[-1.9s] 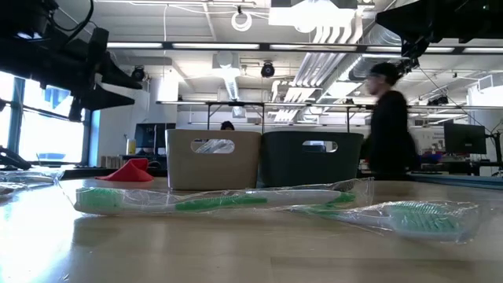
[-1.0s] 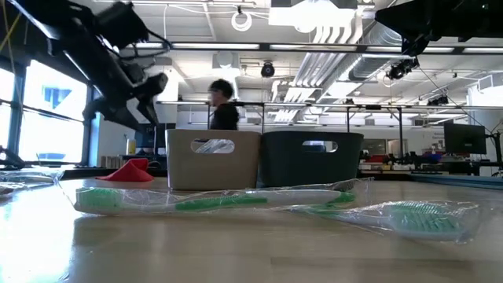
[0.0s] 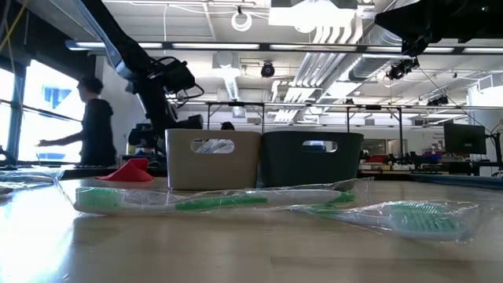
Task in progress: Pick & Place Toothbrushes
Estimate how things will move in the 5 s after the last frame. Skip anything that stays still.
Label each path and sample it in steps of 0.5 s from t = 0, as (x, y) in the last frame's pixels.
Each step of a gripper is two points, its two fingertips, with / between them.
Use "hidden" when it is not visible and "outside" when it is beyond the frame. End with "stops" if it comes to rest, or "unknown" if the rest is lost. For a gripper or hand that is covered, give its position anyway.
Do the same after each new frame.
robot's left gripper: (169, 156)/(183, 154) (185, 147)/(197, 143) (188, 144)/(201, 138) (199, 136)/(210, 129) (208, 135)/(219, 127) (206, 123)/(218, 118) (200, 110)/(212, 106) stops

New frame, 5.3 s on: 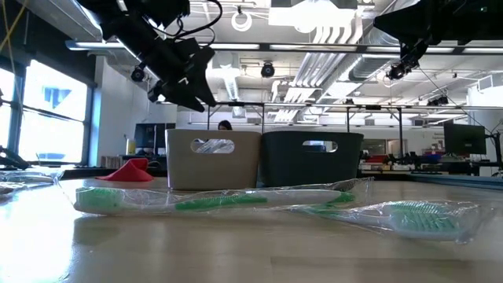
wrapped green and white toothbrush: (215, 199) (215, 199) (215, 199) (215, 199) (215, 199) (215, 199) (215, 199) (215, 199) (215, 199) (220, 200) (229, 199)
robot's left gripper: (204, 110)/(215, 105) (205, 106)/(215, 102) (183, 89)/(188, 84) (174, 86)/(170, 75) (174, 86)/(173, 71) (195, 55)/(192, 38) (212, 77)/(208, 60) (206, 110)/(197, 95) (214, 174)/(206, 165) (208, 218)/(199, 212) (204, 220)/(197, 216)
robot's right gripper: (372, 23)/(372, 23) (372, 23)/(372, 24) (372, 24)/(372, 24) (372, 24)/(371, 24) (371, 26)/(371, 26) (367, 31)/(367, 32) (364, 39)/(364, 40) (363, 39)/(363, 39) (363, 41)/(362, 42) stops

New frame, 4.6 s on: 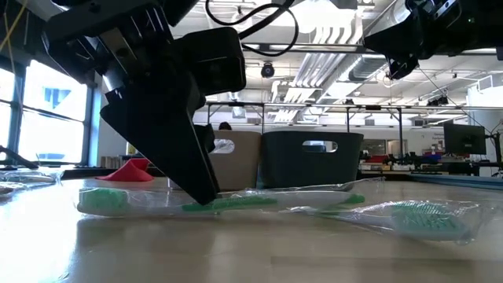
wrapped green and white toothbrush: (222, 200) (230, 199) (211, 190) (214, 88) (229, 63) (245, 39) (258, 20) (260, 28) (261, 35) stops
robot's left gripper: (208, 218)/(198, 212) (203, 220)/(198, 217) (185, 190)/(185, 190) (202, 86)/(202, 86) (236, 31)/(236, 31) (246, 22)/(246, 22) (249, 21)/(249, 21) (249, 23)/(249, 23) (257, 36)/(257, 36) stops
robot's right gripper: (363, 43)/(362, 43) (363, 43)/(362, 43) (363, 43)/(362, 43) (363, 43)/(362, 43) (359, 40)/(358, 40) (336, 23)/(336, 25) (295, 20)/(297, 35) (263, 18)/(266, 34) (262, 14)/(263, 28) (262, 25)/(262, 27) (262, 26)/(262, 27)

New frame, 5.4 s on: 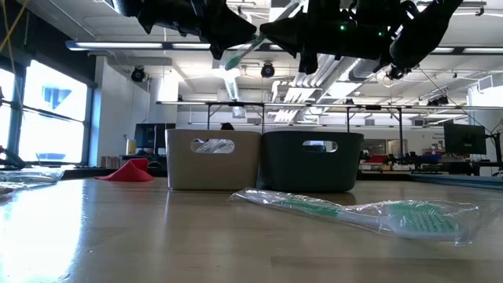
robot's left gripper: (257, 40)/(256, 32) (241, 32)/(241, 25) (232, 39)/(232, 32) (231, 43)/(230, 36) (229, 46)/(228, 39) (228, 48)/(228, 41) (228, 48)/(228, 41) (228, 49)/(227, 42) (228, 47)/(228, 40) (209, 39)/(206, 33) (149, 27)/(143, 20)
robot's right gripper: (261, 29)/(261, 30) (281, 48)/(281, 49) (290, 91)/(291, 92) (289, 133)/(290, 134) (287, 130)/(292, 136) (301, 128)/(307, 135) (305, 93)/(307, 100) (305, 95)/(307, 101) (305, 95)/(307, 100) (304, 93)/(306, 99) (299, 83)/(301, 89)

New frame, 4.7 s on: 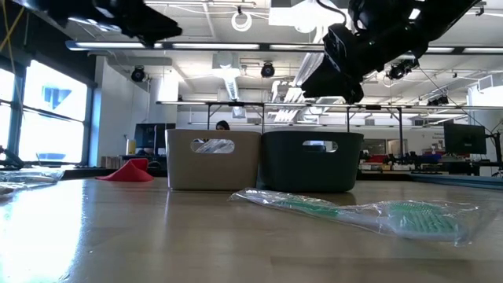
wrapped green and white toothbrush: (358, 215) (358, 215) (358, 215) (358, 215) (358, 215) (358, 215) (358, 215) (358, 215) (358, 215) (358, 215) (352, 195)
robot's left gripper: (185, 32)/(181, 26) (134, 27)/(126, 21) (112, 43)/(102, 35) (113, 45)/(103, 36) stops
robot's right gripper: (302, 90)/(304, 96) (298, 79)/(299, 86) (292, 57)/(293, 65) (279, 35)/(283, 43) (267, 97)/(274, 106) (281, 137)/(291, 147) (243, 101)/(255, 114) (267, 135)/(278, 143) (268, 141)/(285, 151) (265, 174)/(282, 178) (273, 199)/(288, 199)

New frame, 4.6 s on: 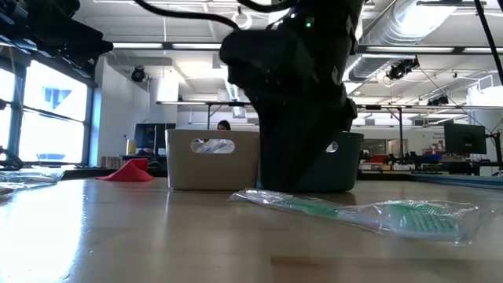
wrapped green and white toothbrush: (358, 215) (351, 190) (343, 165) (312, 75) (311, 16) (339, 26) (359, 56) (331, 93) hidden hidden hidden
robot's left gripper: (112, 48)/(103, 38) (112, 48)/(103, 38) (112, 48)/(103, 38) (112, 48)/(102, 38) (112, 48)/(103, 38) (112, 48)/(102, 38) (118, 54)/(111, 46) (124, 68)/(124, 63) stops
robot's right gripper: (270, 184)/(286, 186) (275, 199)/(287, 199) (283, 199)/(284, 199) (245, 65)/(246, 67) outside (310, 19)/(311, 20) (349, 41)/(350, 41) (306, 73)/(306, 73) (280, 110)/(281, 111) (285, 132)/(285, 132) (283, 134)/(289, 138)

